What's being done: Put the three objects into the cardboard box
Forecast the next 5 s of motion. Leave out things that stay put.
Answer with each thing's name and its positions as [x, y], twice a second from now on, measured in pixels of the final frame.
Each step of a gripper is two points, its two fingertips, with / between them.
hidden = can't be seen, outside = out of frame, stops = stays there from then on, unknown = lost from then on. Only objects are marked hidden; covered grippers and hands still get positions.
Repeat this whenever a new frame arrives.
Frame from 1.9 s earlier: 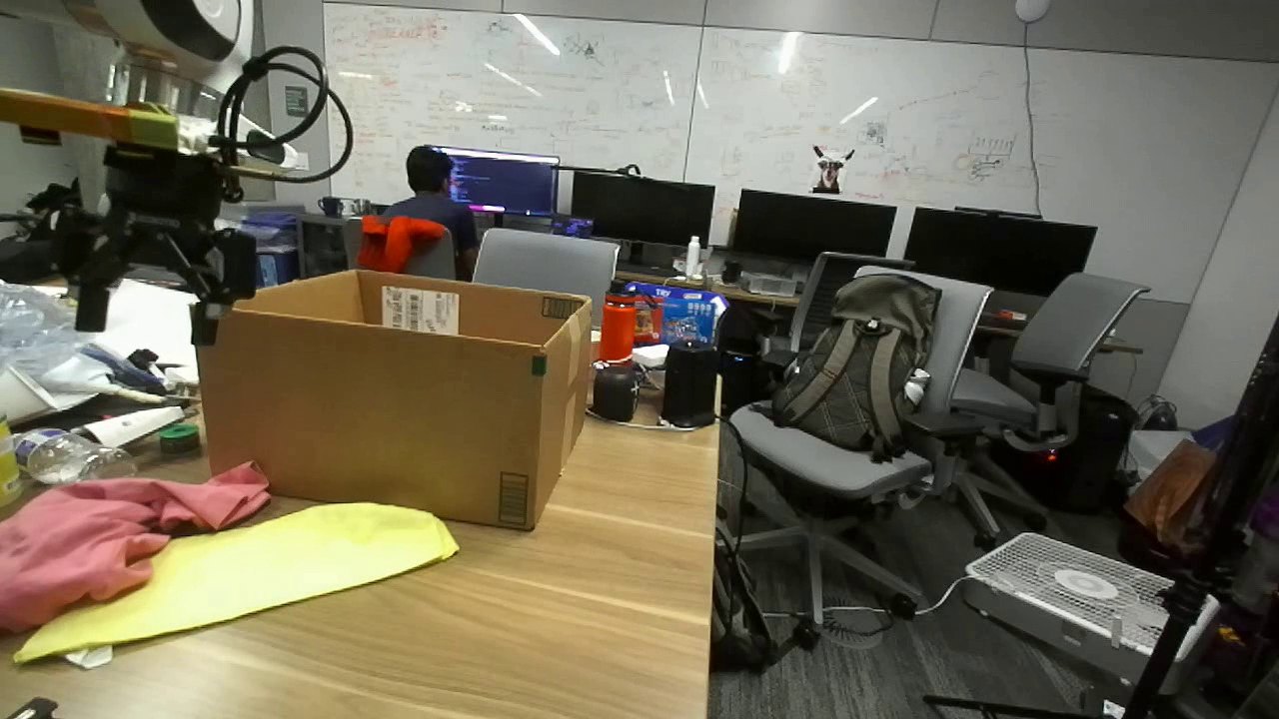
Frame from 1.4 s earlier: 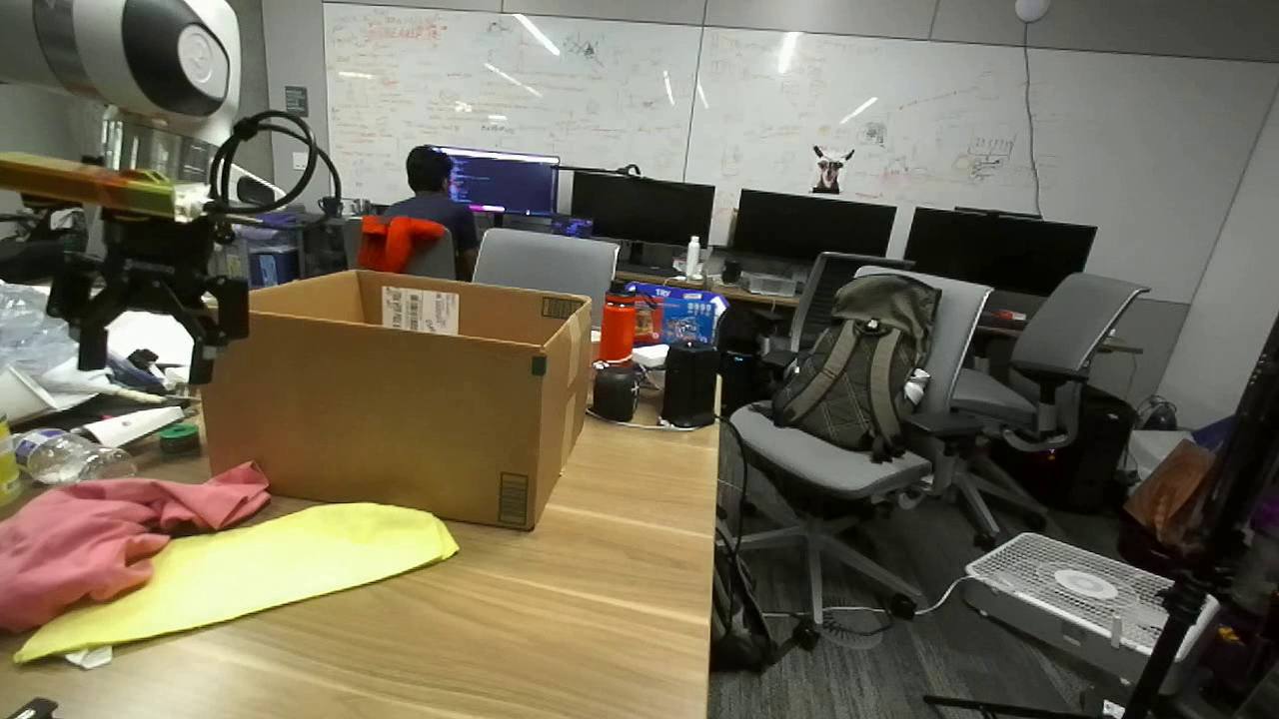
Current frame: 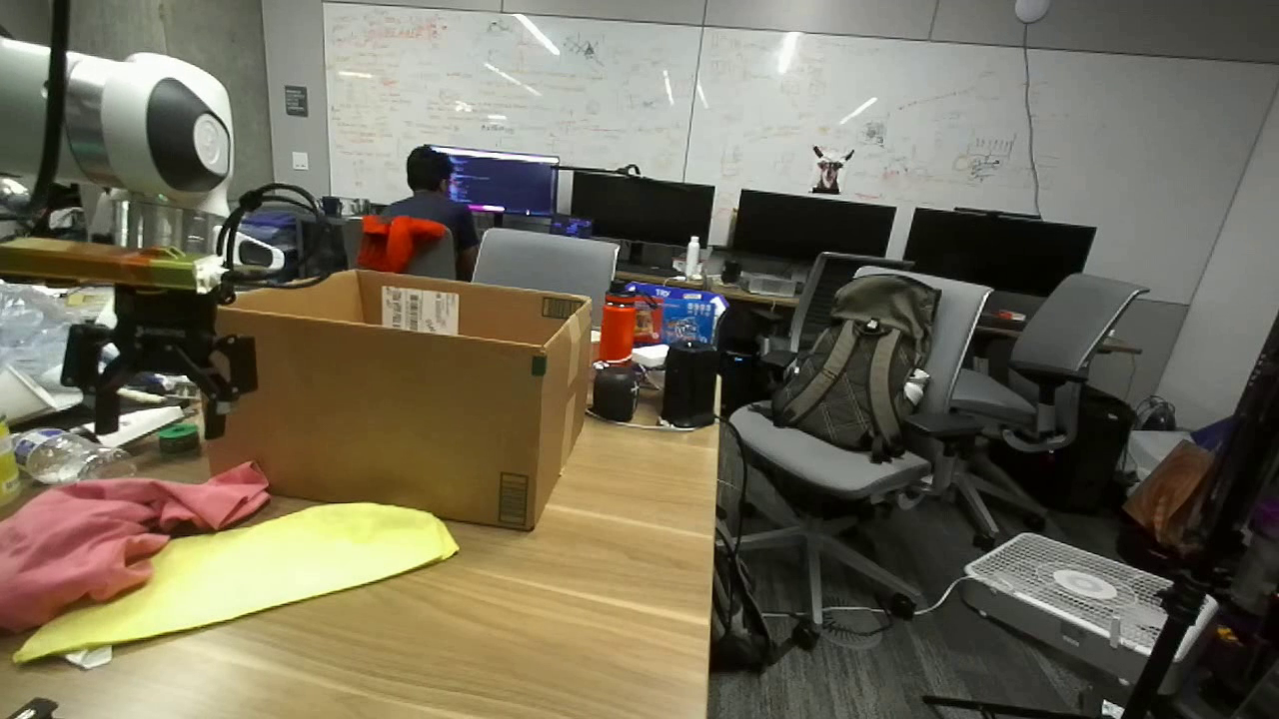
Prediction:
gripper: [214, 437]/[115, 434] [256, 420]/[173, 411] [229, 453]/[143, 444] [187, 489]/[90, 482] [201, 512]/[104, 506] [174, 523]/[74, 517] [88, 533]/outside [112, 530]/[5, 517] [131, 554]/[30, 542] [133, 570]/[31, 560] [113, 573]/[62, 570]

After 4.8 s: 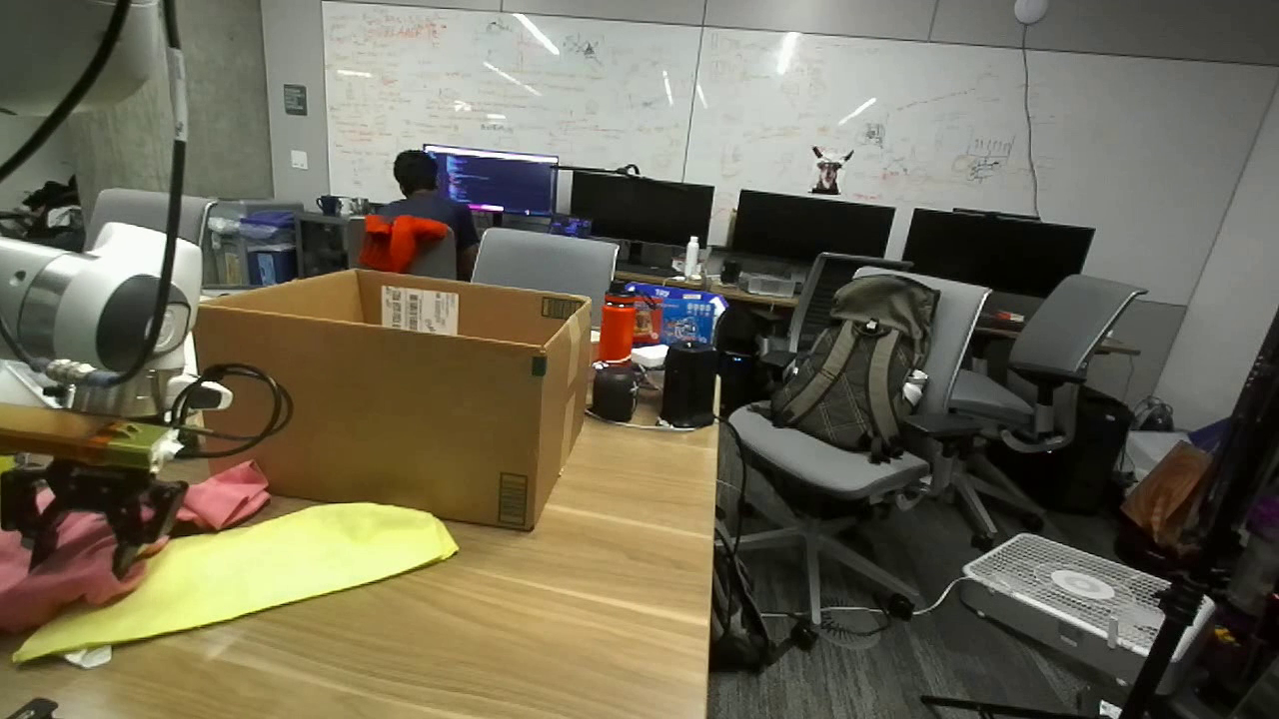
pink cloth: [100, 543] [117, 526] [146, 496] [181, 447] [202, 386] [219, 322] [239, 253] [269, 206] [304, 185] [342, 188] [386, 206]
gripper: [118, 575]/[44, 570] [114, 548]/[102, 548] [157, 470]/[151, 470] [196, 401]/[190, 400] [231, 294]/[226, 294] [250, 214]/[245, 213] [271, 142]/[266, 141] [299, 83]/[294, 82] [313, 64]/[309, 64] [354, 73]/[350, 74] [387, 95]/[383, 96]

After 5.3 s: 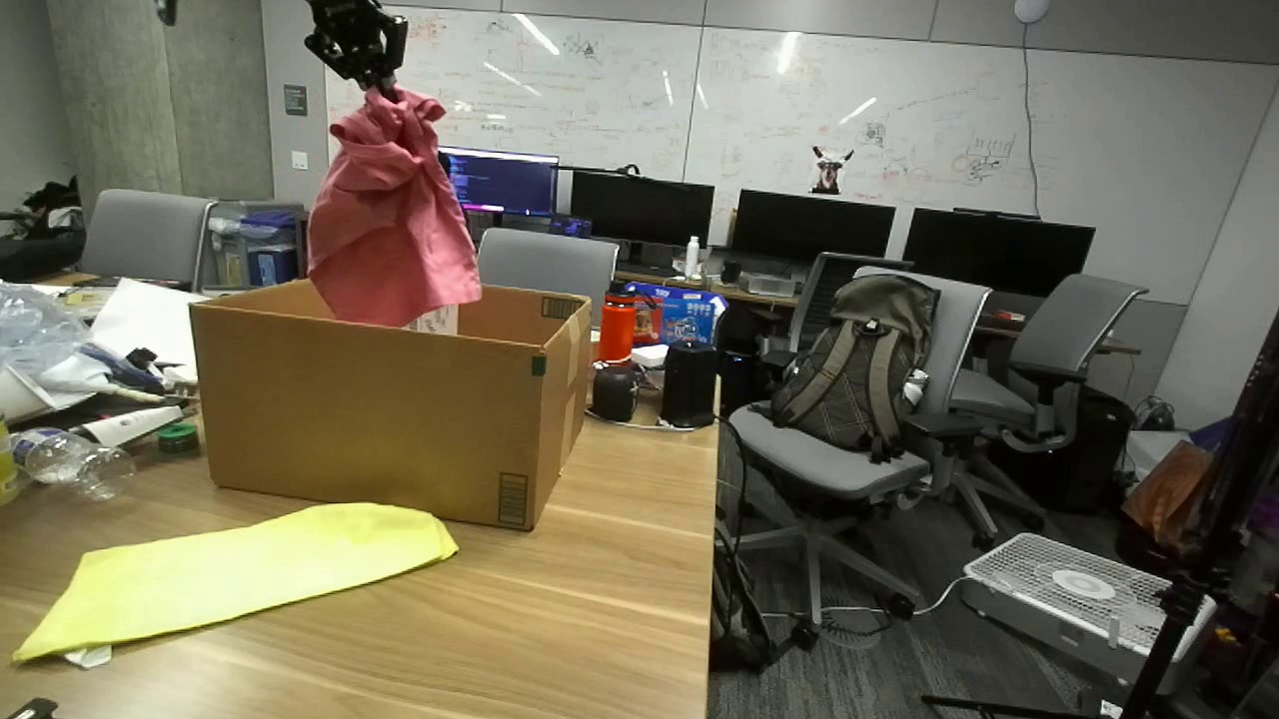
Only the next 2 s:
gripper: [398, 110]/[390, 111] [412, 100]/[372, 108] [402, 92]/[343, 103] [375, 63]/[311, 74] [366, 45]/[298, 56]

